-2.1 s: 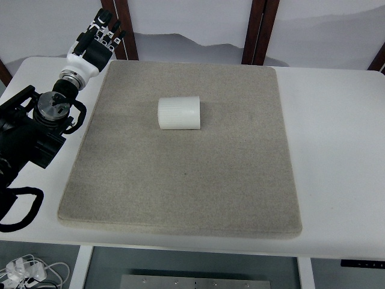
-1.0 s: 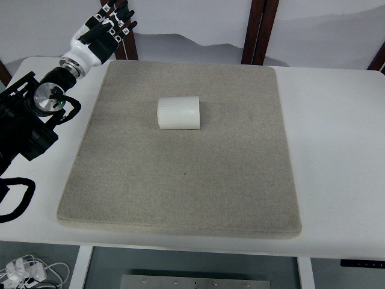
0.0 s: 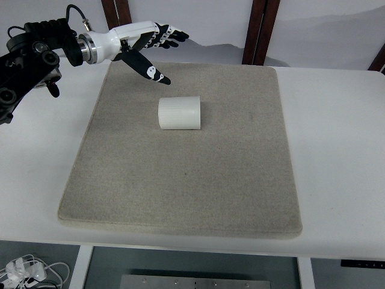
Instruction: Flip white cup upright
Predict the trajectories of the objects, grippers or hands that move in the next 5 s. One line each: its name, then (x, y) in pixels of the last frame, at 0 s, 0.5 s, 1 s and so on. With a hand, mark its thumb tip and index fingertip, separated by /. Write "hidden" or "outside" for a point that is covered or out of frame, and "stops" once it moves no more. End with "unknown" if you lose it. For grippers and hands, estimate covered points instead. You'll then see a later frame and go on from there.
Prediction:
white cup: (179, 113) (179, 113) (179, 113) (178, 114) (177, 115) (182, 105) (190, 89) (187, 59) (171, 37) (162, 40) (163, 63)
black and white five-fingered robot hand: (170, 82)/(188, 36) (170, 106)/(193, 66) (172, 125)/(198, 91) (176, 127)/(200, 95) (180, 130)/(203, 99) (187, 120)/(207, 89) (196, 102)/(211, 69) (192, 65)/(200, 30) (173, 41)/(175, 3) (163, 45)/(159, 6) (166, 67)/(161, 30)

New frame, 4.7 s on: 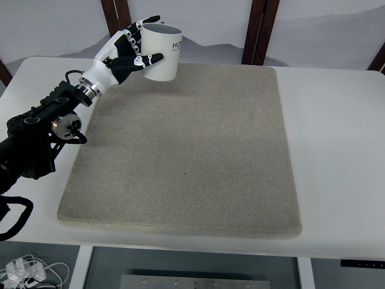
white cup: (161, 52) (164, 69) (167, 80) (171, 91) (170, 95) (167, 99) (164, 101) stops
black and white five-fingered robot hand: (162, 57)/(159, 17) (168, 74)/(162, 38) (172, 85)/(166, 50) (176, 96)/(170, 61) (175, 97)/(168, 60) (172, 95)/(164, 55) (162, 75)/(151, 33) outside outside outside outside

